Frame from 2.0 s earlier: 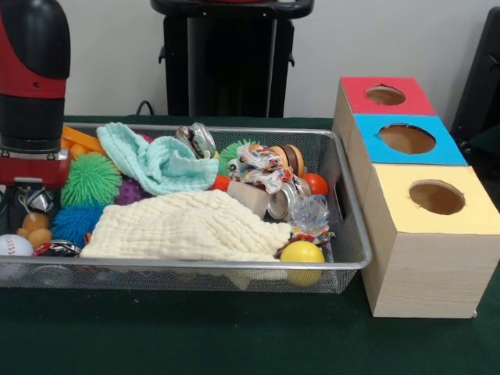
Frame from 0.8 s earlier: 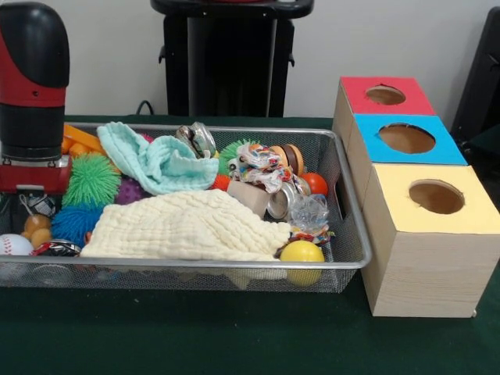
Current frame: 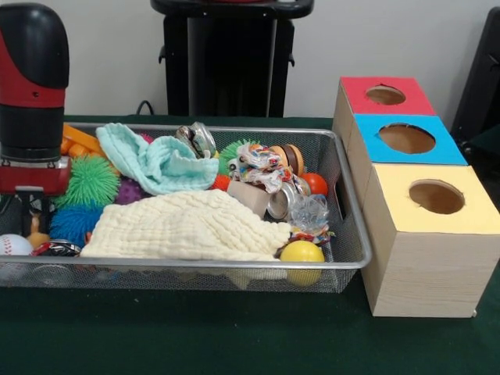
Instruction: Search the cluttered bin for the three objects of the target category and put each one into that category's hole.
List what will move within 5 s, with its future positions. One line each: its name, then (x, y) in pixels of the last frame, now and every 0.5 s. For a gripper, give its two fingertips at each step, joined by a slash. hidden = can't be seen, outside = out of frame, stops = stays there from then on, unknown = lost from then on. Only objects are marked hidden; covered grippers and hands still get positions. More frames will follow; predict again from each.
small tan plush bear: (37, 233) (51, 220) (70, 182) (115, 156) (174, 131) (246, 96) (295, 67) (326, 47) (335, 44) (337, 51) (349, 52)
gripper: (31, 240)/(29, 240) (45, 216)/(43, 216) (61, 177)/(59, 177) (106, 151)/(104, 151) (160, 130)/(158, 130) (239, 91)/(238, 92) (290, 62)/(289, 62) (319, 42)/(317, 42) (327, 39)/(326, 40) (327, 49)/(325, 49) (343, 47)/(342, 47)

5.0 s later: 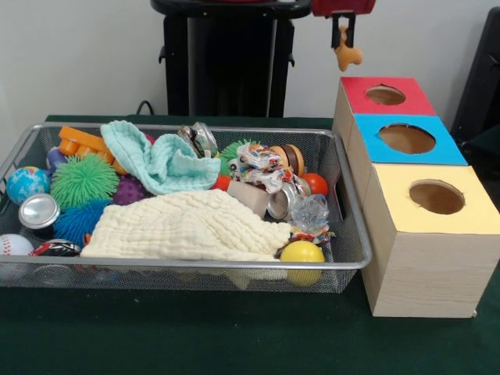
small tan plush bear: (347, 52) (372, 54) (376, 61) (375, 68) (377, 70) (384, 66) (388, 53) (398, 49) (404, 48) (394, 56) (370, 73)
gripper: (338, 47)/(336, 47) (363, 49)/(362, 49) (368, 56)/(367, 56) (366, 64)/(365, 64) (367, 65)/(366, 65) (375, 63)/(374, 63) (378, 49)/(377, 49) (386, 41)/(385, 40) (398, 44)/(397, 43) (389, 48)/(388, 48) (364, 65)/(363, 65)

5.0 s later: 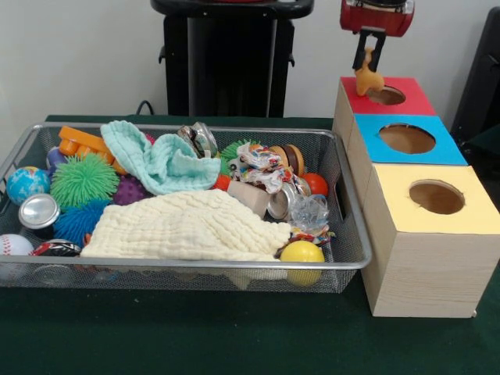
small tan plush bear: (368, 75) (363, 80) (370, 81) (381, 84) (386, 86) (386, 86) (388, 83) (389, 82) (393, 79) (395, 79) (397, 82)
gripper: (358, 71)/(357, 71) (354, 76)/(352, 76) (359, 77)/(358, 76) (373, 78)/(371, 78) (377, 81)/(376, 81) (378, 82)/(376, 82) (389, 84)/(365, 82) (392, 84)/(367, 82) (399, 81)/(375, 80) (399, 79)/(375, 77) (400, 83)/(375, 82)

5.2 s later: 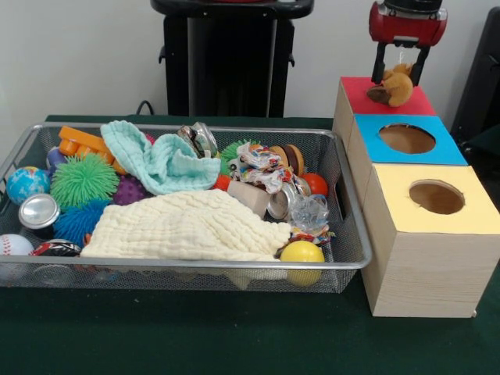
small tan plush bear: (398, 84) (400, 85) (399, 83) (392, 76) (383, 63) (380, 63) (381, 65) (384, 73) (386, 76) (388, 73) (392, 75)
gripper: (402, 84)/(377, 83) (404, 85)/(378, 83) (404, 84)/(377, 82) (394, 76)/(369, 74) (385, 63)/(361, 61) (383, 63)/(359, 61) (384, 65)/(360, 62) (388, 73)/(363, 71) (389, 75)/(364, 73) (391, 73)/(366, 71) (395, 75)/(370, 73)

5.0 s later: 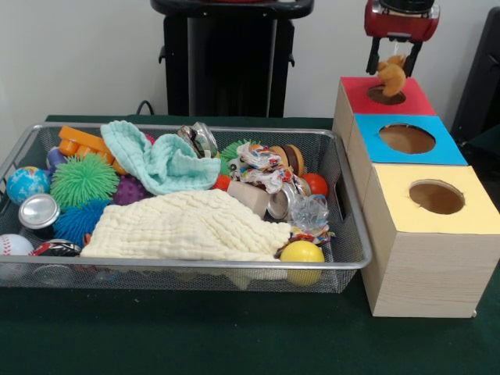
small tan plush bear: (392, 75) (390, 75) (387, 75) (386, 83) hidden hidden hidden hidden hidden hidden hidden
gripper: (395, 75)/(370, 73) (390, 75)/(372, 74) (381, 75)/(381, 75) (388, 75)/(375, 74) (394, 75)/(369, 73) (394, 76)/(370, 74) (377, 87)/(353, 85) (324, 104)/(299, 101) (266, 129)/(239, 126) (232, 142)/(206, 141) (238, 150)/(212, 150)

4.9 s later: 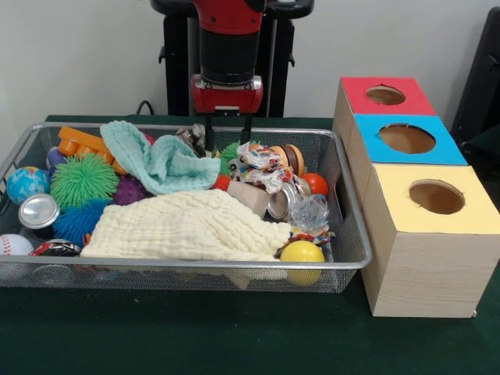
gripper: (236, 149)/(211, 150) (241, 151)/(216, 153) (236, 155)/(211, 157) (231, 148)/(206, 151) (222, 149)/(198, 152) (211, 154)/(188, 158) (198, 162)/(176, 167) (176, 178)/(156, 184) (165, 186)/(145, 192) (154, 191)/(154, 191) (153, 191)/(153, 191)

